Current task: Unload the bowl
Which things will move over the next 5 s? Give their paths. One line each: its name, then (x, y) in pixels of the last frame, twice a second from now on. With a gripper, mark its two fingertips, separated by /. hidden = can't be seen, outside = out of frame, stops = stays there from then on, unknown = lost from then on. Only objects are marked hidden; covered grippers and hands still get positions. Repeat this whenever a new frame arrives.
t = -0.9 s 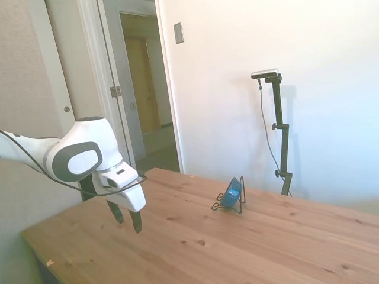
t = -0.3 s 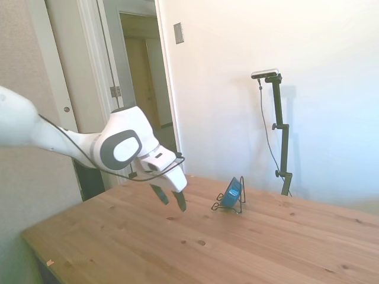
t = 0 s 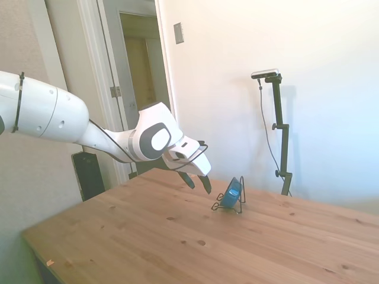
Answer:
blue bowl: (232, 193) (232, 193) (232, 193) (232, 193) (232, 193) (231, 194) (229, 194) (231, 186) (214, 179) (179, 185) (163, 203)
gripper: (209, 191)/(194, 187) (228, 186)/(214, 183) (238, 185)/(226, 182) (238, 187)/(226, 185) (240, 188)/(229, 187) (237, 188)/(228, 187) (234, 189)/(230, 188) (232, 185)/(231, 185) (221, 176)/(221, 176) (184, 180)/(184, 180) (176, 203)/(176, 203)

